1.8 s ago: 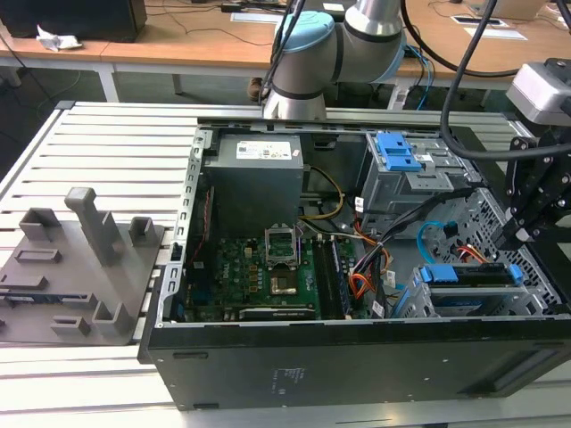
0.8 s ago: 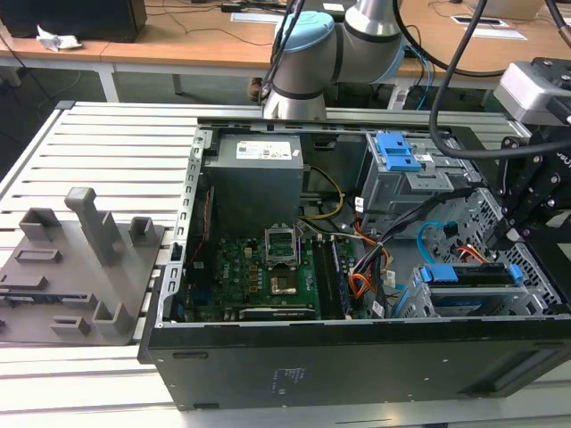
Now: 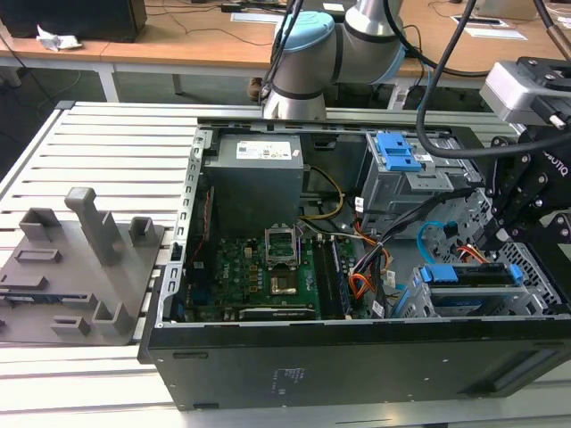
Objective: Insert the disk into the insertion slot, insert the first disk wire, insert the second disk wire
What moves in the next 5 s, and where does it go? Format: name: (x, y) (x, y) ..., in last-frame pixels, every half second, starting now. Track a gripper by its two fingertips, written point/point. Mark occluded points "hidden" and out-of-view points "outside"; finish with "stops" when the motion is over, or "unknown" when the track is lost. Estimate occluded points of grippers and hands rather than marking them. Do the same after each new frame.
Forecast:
gripper: (488, 241)/(488, 241) (487, 241)/(488, 241) (487, 241)/(488, 241) (483, 233)/(492, 249) (479, 226)/(490, 246) (474, 218)/(485, 237) (474, 217)/(484, 236) (473, 218)/(485, 236) (472, 216)/(485, 234) (460, 213)/(473, 231) (448, 216)/(460, 234)

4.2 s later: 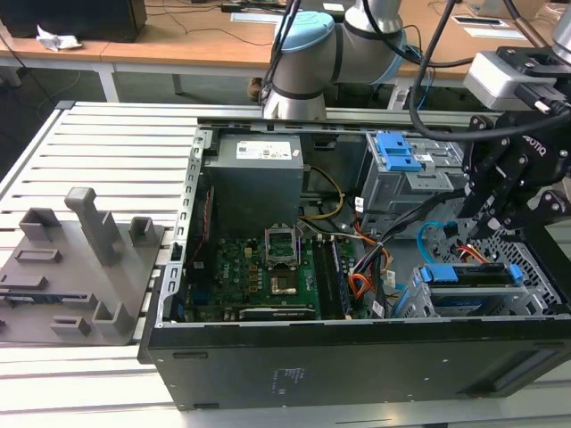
blue SATA data cable: (432, 237) (432, 237) (432, 237) (432, 237) (432, 238) (433, 241) (434, 244) (434, 247) stops
gripper: (468, 214)/(481, 232) (455, 213)/(468, 231) (445, 218)/(458, 236) (444, 222)/(457, 239) (444, 222)/(456, 239) (449, 229)/(452, 233) (453, 238)/(457, 243) (460, 250)/(463, 255) (462, 256)/(465, 261) stops

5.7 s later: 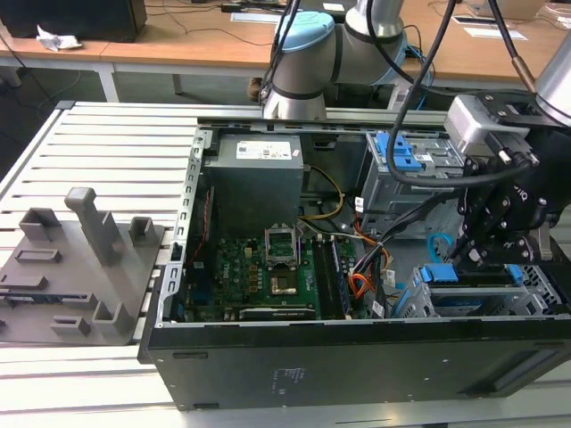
gripper: (462, 255)/(464, 260) (461, 254)/(463, 259) (466, 254)/(467, 259) (472, 255)/(474, 259) (474, 255)/(476, 260) (475, 257)/(476, 262) (474, 259)/(476, 264) (473, 259)/(476, 265) (480, 247)/(484, 257) (488, 243)/(488, 244) (486, 244)/(486, 244)

